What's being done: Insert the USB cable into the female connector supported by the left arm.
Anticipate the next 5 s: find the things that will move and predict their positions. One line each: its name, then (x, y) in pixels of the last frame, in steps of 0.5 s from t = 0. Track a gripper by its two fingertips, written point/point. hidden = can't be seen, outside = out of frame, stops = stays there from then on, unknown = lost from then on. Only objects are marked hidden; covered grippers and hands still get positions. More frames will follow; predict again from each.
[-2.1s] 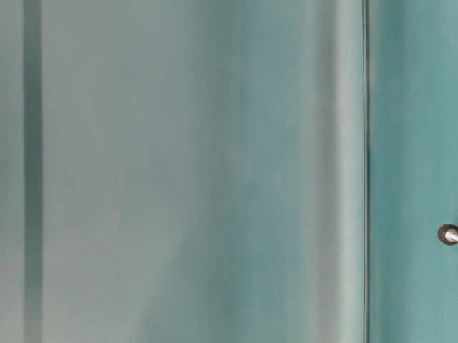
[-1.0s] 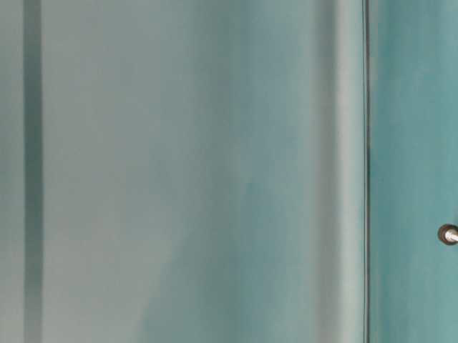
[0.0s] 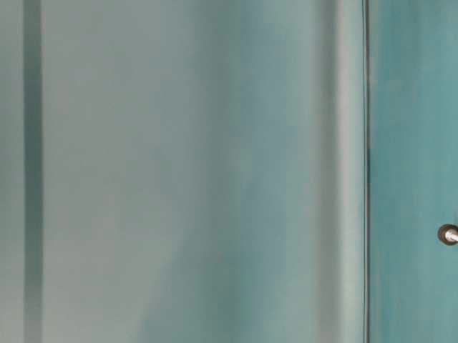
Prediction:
left gripper: outside outside outside outside outside outside outside outside (419, 332)/(419, 332) (433, 319)/(433, 319) (443, 301)/(443, 301)

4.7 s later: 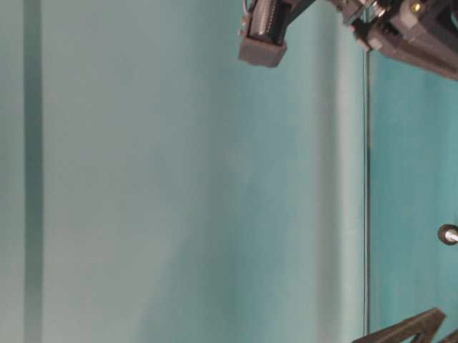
left gripper: (442, 312)/(442, 312) (444, 294)/(444, 294) (456, 291)/(456, 291) outside outside outside outside outside outside outside outside

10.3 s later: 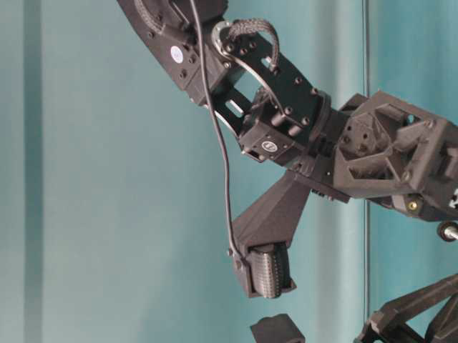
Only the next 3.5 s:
black vise with metal screw: (449, 231) (449, 235) (448, 239) stops

